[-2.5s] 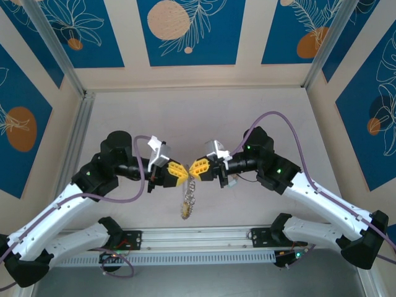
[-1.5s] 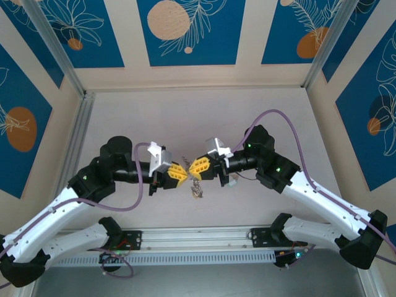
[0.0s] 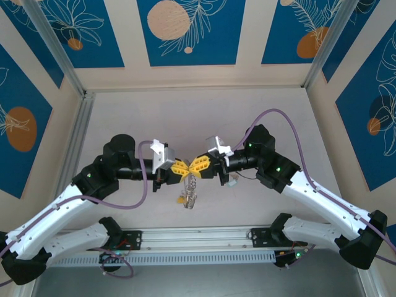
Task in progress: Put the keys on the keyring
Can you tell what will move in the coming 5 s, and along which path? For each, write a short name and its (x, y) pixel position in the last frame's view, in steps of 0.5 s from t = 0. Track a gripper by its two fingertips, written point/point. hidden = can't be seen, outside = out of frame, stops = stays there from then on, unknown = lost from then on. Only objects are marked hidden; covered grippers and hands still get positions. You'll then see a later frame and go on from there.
large metal keyring with small rings: (189, 184) (192, 183) (192, 185) (191, 186) (192, 187) (193, 175) (190, 178) stops
key with red tag: (191, 170) (193, 171) (196, 171) (197, 171) (197, 170) (194, 161) (188, 166) (189, 165) (189, 165) (190, 165) (193, 167)
key with light blue tag: (233, 181) (233, 181) (233, 181) (233, 181) (233, 181) (233, 181) (233, 181) (233, 181) (233, 181) hidden (213, 178)
key with yellow tag: (182, 200) (191, 200) (189, 200) (188, 202) (194, 201) (194, 188) (190, 195) (191, 194) (190, 193) (190, 193) (190, 196)
robot's right gripper: (190, 170)/(190, 170) (191, 173)/(189, 164) (202, 169)/(203, 159) (205, 173)/(205, 166) (204, 165)/(210, 155) (232, 173)/(244, 176) (235, 178)/(243, 180) (235, 177)/(240, 178) (236, 177)/(237, 178) (235, 175)/(235, 175) (221, 169)/(221, 169)

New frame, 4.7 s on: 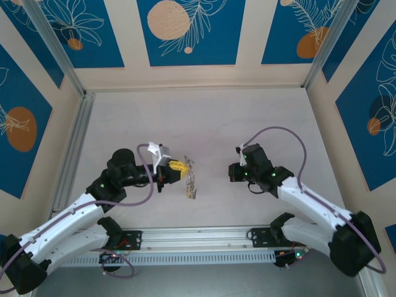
large metal keyring with small rings: (190, 177) (191, 181) (192, 184) (192, 186) (192, 188) (193, 186) (193, 187) (192, 187) (191, 187) (191, 186) (191, 184)
key with red tag: (191, 165) (194, 169) (196, 171) (198, 174) (195, 175) (199, 173) (199, 172) (198, 172) (198, 173) (197, 172) (196, 170)
key with light blue tag: hidden (213, 178) (209, 181) (204, 183) (198, 182) (199, 181) (199, 181) (199, 181) (198, 180) (197, 179) (196, 176)
key with yellow tag: (190, 193) (189, 198) (188, 200) (187, 202) (190, 207) (194, 199) (193, 199) (197, 197) (192, 201) (188, 202) (188, 200)
robot's left gripper: (187, 168)/(187, 168) (188, 173)/(188, 173) (190, 179)/(190, 179) stops
robot's right gripper: (230, 170)/(230, 170) (216, 175)/(216, 175) (210, 179)/(210, 179) (202, 181)/(202, 181) (197, 179)/(197, 179) (200, 178)/(200, 178) (199, 178)/(199, 178) (199, 179)/(199, 179) (197, 179)/(197, 179) (196, 178)/(196, 178) (195, 175)/(195, 175)

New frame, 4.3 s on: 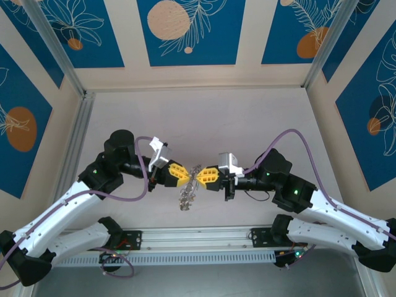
large metal keyring with small rings: (191, 187) (191, 185) (191, 183) (191, 181) (192, 180) (193, 178) (195, 175) stops
key with red tag: (197, 173) (196, 171) (195, 169) hidden hidden hidden hidden (201, 160) stops
key with light blue tag: (197, 180) (196, 177) (196, 174) (196, 173) (196, 172) (197, 171) (198, 168) (199, 166) (199, 167) stops
key with yellow tag: (187, 203) (188, 201) (189, 199) (191, 198) (196, 196) (199, 194) (198, 190) (198, 186) (196, 186) stops
robot's left gripper: (189, 178)/(189, 178) (189, 177)/(189, 177) (189, 175)/(189, 175) (191, 173)/(191, 173) (192, 171)/(192, 171) (193, 168)/(193, 168) (193, 165)/(193, 165) (194, 162)/(194, 162) stops
robot's right gripper: (196, 178)/(196, 178) (195, 177)/(195, 177) (195, 172)/(195, 172) (195, 174)/(195, 174) (195, 174)/(195, 174) (197, 169)/(197, 169) (198, 164)/(198, 164) (198, 163)/(198, 163) (201, 165)/(201, 165) (197, 167)/(197, 167) (197, 173)/(199, 168)

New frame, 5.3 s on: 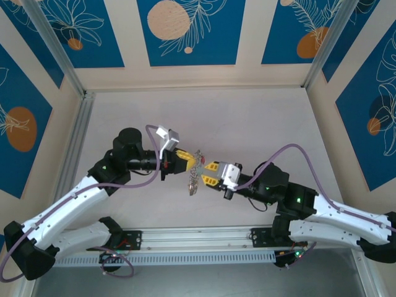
large metal keyring with small rings: (195, 173) (195, 178) (195, 178) (195, 177) (196, 177) (196, 177) (195, 179) (197, 176) (197, 176) (196, 178) (195, 181)
key with light blue tag: (200, 170) (199, 173) (198, 174) (198, 175) (198, 175) (198, 175) (198, 176) (202, 175) (201, 175) (200, 177) (198, 178)
key with yellow tag: (192, 187) (194, 195) (195, 193) (197, 190) (197, 189) (196, 190) (198, 194) (198, 192) (196, 191) stops
robot's left gripper: (195, 161)/(195, 161) (194, 165)/(194, 166) (194, 165)/(194, 165) (195, 167)/(195, 167) (195, 167)/(195, 167) (196, 166)/(196, 167) (197, 166)/(197, 166) (198, 165)/(198, 165) (190, 166)/(190, 169) (189, 173)/(190, 175) (191, 173)/(191, 176)
robot's right gripper: (202, 175)/(205, 168) (208, 166)/(210, 163) (203, 176)/(203, 173) (200, 171)/(200, 168) (199, 171)/(200, 169) (199, 172)/(200, 168) (198, 169)/(199, 166) (199, 164)/(199, 164) (200, 164)/(200, 164) (195, 172)/(195, 172) (195, 173)/(195, 173)

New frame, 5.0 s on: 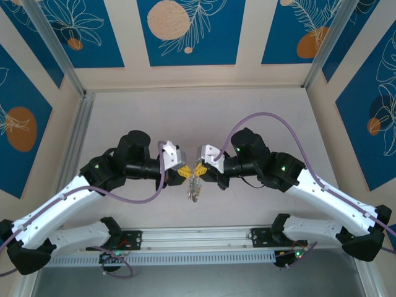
key with yellow tag: (196, 194) (196, 196) (188, 199) (191, 200) stops
robot's right gripper: (195, 173)/(195, 173) (195, 174)/(195, 174) (194, 175)/(194, 175) (195, 175)/(195, 175) (195, 176)/(196, 174) (199, 175)/(199, 169) (199, 177)/(199, 172) (200, 178)/(200, 174) (198, 176)/(198, 175) (200, 178)/(200, 178) (204, 184)/(204, 172)

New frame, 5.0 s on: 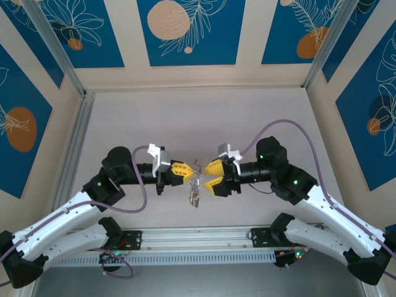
robot's left gripper: (193, 172)/(193, 172) (193, 172)/(193, 172) (192, 172)/(192, 172) (193, 171)/(193, 171) (194, 169)/(194, 169) (194, 169)/(194, 170) (196, 168)/(196, 168) (196, 168)/(196, 168) (187, 158)/(189, 167) (190, 166)/(191, 175) (194, 166)/(194, 175)
robot's right gripper: (204, 184)/(205, 172) (199, 177)/(200, 171) (199, 176)/(199, 175) (199, 177)/(199, 176) (197, 176)/(197, 174) (205, 177)/(206, 167) (201, 173)/(201, 165) (199, 170)/(199, 170) (202, 166)/(202, 166) (201, 173)/(201, 173) (198, 174)/(198, 174)

